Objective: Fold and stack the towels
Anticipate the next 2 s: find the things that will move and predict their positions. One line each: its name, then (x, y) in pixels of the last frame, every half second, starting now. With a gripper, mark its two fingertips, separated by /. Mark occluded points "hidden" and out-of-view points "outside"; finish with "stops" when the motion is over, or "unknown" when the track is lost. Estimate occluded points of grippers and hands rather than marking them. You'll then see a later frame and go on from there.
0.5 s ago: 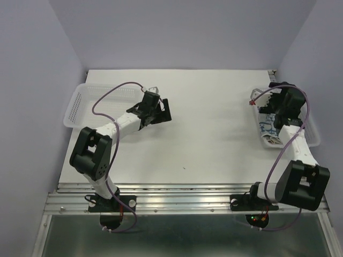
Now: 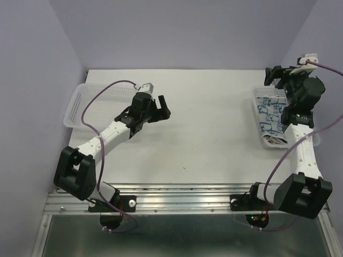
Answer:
robot's right gripper: (267, 67)/(288, 66) (268, 114)/(282, 127) (270, 119)/(280, 135) (273, 122)/(283, 137) (274, 104)/(287, 118)

